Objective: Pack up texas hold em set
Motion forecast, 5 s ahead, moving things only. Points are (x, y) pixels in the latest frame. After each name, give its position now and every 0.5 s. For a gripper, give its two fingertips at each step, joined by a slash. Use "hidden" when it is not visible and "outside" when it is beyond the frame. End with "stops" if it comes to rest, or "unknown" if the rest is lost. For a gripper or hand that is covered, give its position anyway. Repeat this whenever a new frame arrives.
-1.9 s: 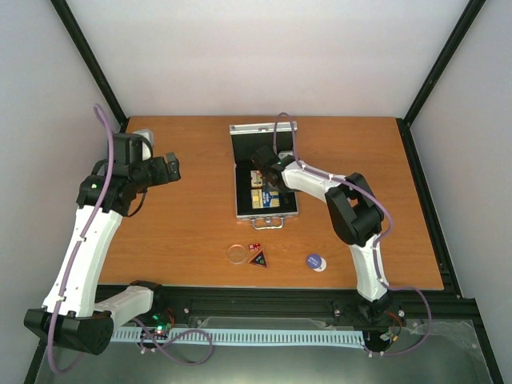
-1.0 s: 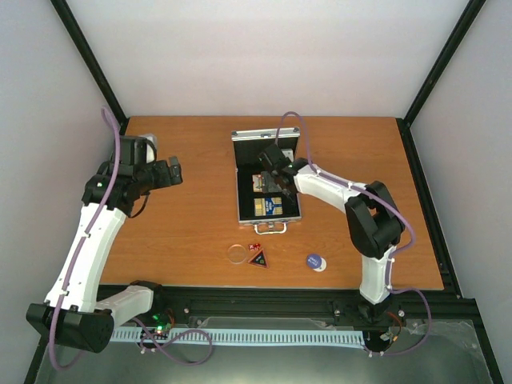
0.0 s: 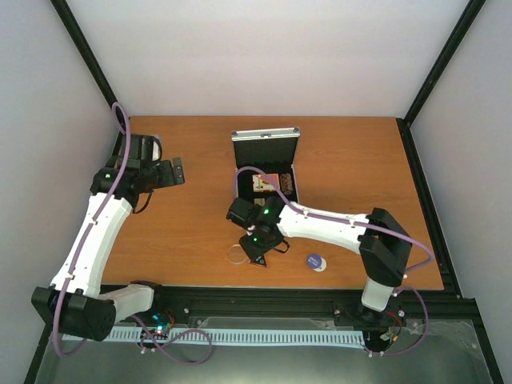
robot's right gripper: (250, 253)/(265, 244) (251, 252)/(261, 245) (254, 246)/(264, 240) (256, 253)/(265, 246) (255, 250)/(264, 244) (256, 247)/(259, 244) (256, 236)/(259, 234) (267, 201)/(271, 200) (275, 195)/(279, 195) (273, 196)/(278, 194) (267, 196)/(280, 192)

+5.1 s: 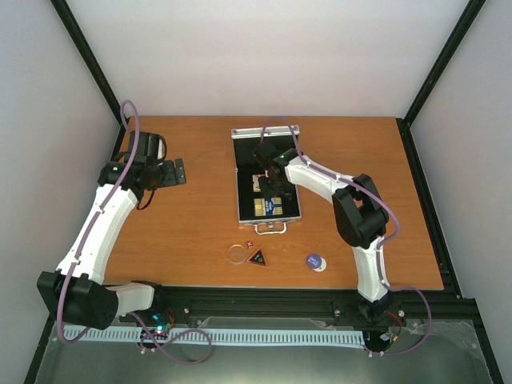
robot's right gripper: (266, 193)/(279, 190) (243, 235)/(256, 228) (248, 246)/(261, 240) (244, 248)/(255, 242) (246, 248)/(254, 244) (249, 246)/(252, 244) (250, 213)/(254, 212) (261, 188)/(265, 188) (263, 190)/(267, 189) (264, 195)/(268, 194) (256, 196)/(277, 191)

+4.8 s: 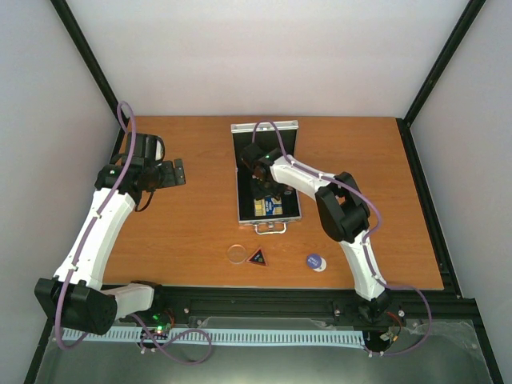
blue round blind button: (314, 261) (314, 261) (314, 261) (314, 261) (314, 261) (314, 261) (315, 261) (318, 262) (312, 249) (299, 229) (277, 205)
white round button: (318, 264) (318, 264) (318, 264) (318, 264) (318, 264) (318, 264) (318, 264) (318, 265) (312, 251) (299, 230) (277, 206)
robot's right gripper: (260, 197)/(273, 194) (253, 190)/(281, 184) (293, 239)/(323, 235) (296, 258)/(327, 258) (300, 261)/(331, 264) (301, 260)/(331, 265) (306, 262)/(331, 267) (311, 263)/(326, 266) (312, 262)/(326, 264) (293, 228)/(307, 231) (265, 197)/(278, 199)

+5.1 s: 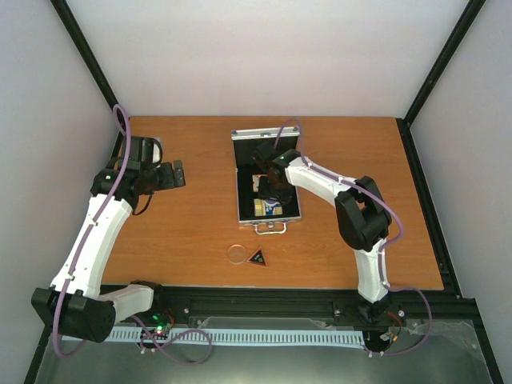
robot's right gripper: (265, 198)/(277, 200) (270, 200)/(283, 202) (265, 201)/(288, 204) (258, 204)/(284, 202) (240, 258)/(267, 244) (245, 266)/(271, 251) (245, 268)/(270, 253) (251, 262)/(265, 255) (252, 262)/(274, 251) (246, 253)/(273, 242) (246, 254)/(272, 245)

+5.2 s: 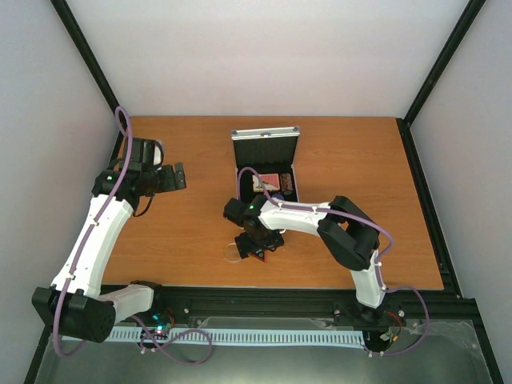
black and red triangular marker: (258, 254) (261, 253) (263, 243) (262, 208) (260, 200) stops
robot's right gripper: (247, 255)/(272, 247) (250, 253)/(269, 247) (251, 247)/(270, 241) (253, 209)/(273, 205) (250, 200)/(268, 195) (250, 202)/(268, 197) (247, 203)/(273, 195) (240, 199)/(267, 191) (215, 241)/(240, 224) (224, 258)/(250, 242) (221, 262)/(245, 247)

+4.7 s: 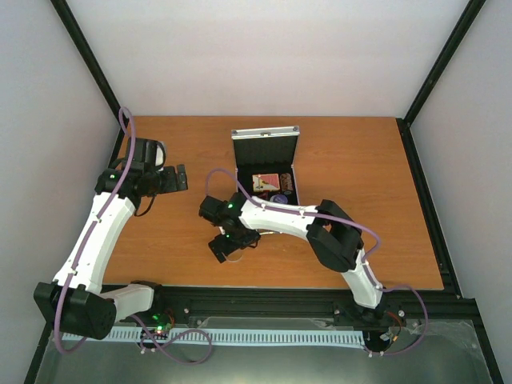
clear round disc: (233, 252) (233, 252) (184, 280) (173, 292) stops
robot's left gripper: (155, 182)/(186, 177) (155, 182)/(186, 177) (155, 182)/(186, 177) (155, 181)/(186, 177) (155, 181)/(186, 177) (156, 180)/(187, 176) (155, 173)/(186, 168) (146, 164)/(179, 159) stops
robot's right gripper: (221, 260)/(246, 244) (220, 262)/(245, 247) (233, 255)/(240, 251) (232, 253)/(250, 241) (219, 254)/(246, 239) (216, 259)/(243, 248) (200, 270)/(226, 266) (180, 271)/(207, 277) (176, 288)/(199, 298) (167, 287)/(187, 298) (164, 290)/(179, 299)

